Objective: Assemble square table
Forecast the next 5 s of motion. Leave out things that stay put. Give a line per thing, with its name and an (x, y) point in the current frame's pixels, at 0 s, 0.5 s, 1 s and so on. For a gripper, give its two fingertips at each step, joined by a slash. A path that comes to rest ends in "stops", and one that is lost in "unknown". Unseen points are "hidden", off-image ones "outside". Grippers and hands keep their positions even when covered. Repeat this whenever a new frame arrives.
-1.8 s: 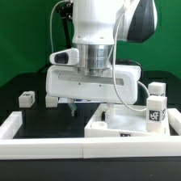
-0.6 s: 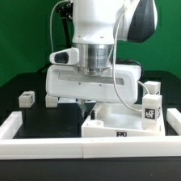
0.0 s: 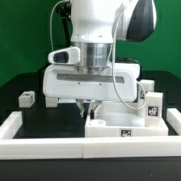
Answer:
white square tabletop: (124, 119) (121, 117) (118, 117) (114, 117) (110, 118) (109, 119) (136, 121) (138, 122) (139, 123) stops
gripper: (87, 118)/(90, 118) (86, 118)/(89, 118) (95, 122)/(97, 121) (93, 123)/(94, 122) (110, 126)/(111, 125) (111, 128)/(110, 127) (143, 132)/(142, 131) (145, 134)/(145, 133) (153, 136)/(152, 135) (149, 141)/(144, 131) (148, 141)/(141, 126)

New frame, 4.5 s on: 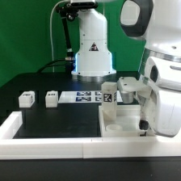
gripper: (149, 141)/(144, 131) (148, 141)/(141, 126) (150, 115)/(144, 104) (124, 98)/(136, 90) (117, 99)/(131, 92) (100, 89)/(122, 85) (89, 86)/(116, 83) (58, 82)/(88, 80) (38, 90)/(67, 88) (37, 91)/(65, 89) (37, 94)/(62, 92)

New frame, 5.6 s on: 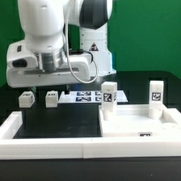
white table leg: (52, 99) (52, 99) (52, 99) (52, 99) (52, 99) (53, 99) (55, 98) (58, 89) (63, 76) (67, 74) (76, 71)
gripper: (38, 95)/(63, 93) (39, 98)/(62, 96) (39, 99)/(62, 96) (41, 99)/(64, 96) (41, 103)/(64, 100) (43, 103)/(63, 101) (48, 102)/(58, 101) (51, 90)/(61, 89) (55, 81)/(66, 80) (60, 75)/(71, 74) (64, 67)/(77, 66)

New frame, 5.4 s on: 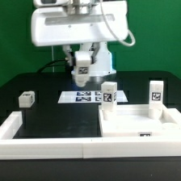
white table leg: (82, 69) (100, 71) (111, 74) (153, 80) (158, 83) (164, 89) (171, 95) (174, 101) (171, 107) (170, 111) (169, 111)
gripper: (77, 65)/(91, 64) (91, 63)/(106, 63) (100, 67)/(115, 67) (150, 75)/(167, 73) (149, 76)/(166, 74) (162, 86)/(178, 84) (161, 89)/(177, 87) (168, 94)/outside (165, 99)/(179, 98) (164, 104)/(179, 104) (155, 106)/outside

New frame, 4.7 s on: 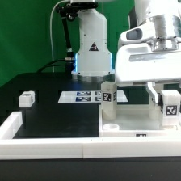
gripper: (163, 105)/(178, 104) (154, 106)/outside (154, 98)/outside (154, 94)/outside (149, 100)/outside (154, 101)/outside (160, 100)/(175, 98) (164, 100)/(179, 100) (167, 99)/(179, 102) (165, 98)/outside (159, 99)/outside

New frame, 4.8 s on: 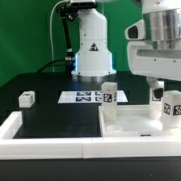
gripper: (161, 98)/outside (156, 101)/outside (157, 102)/outside (155, 103)/outside (163, 103)/(179, 102) (163, 103)/(179, 103) (166, 104)/outside (165, 104)/(179, 106) (159, 103)/outside (157, 104)/outside (159, 105)/outside

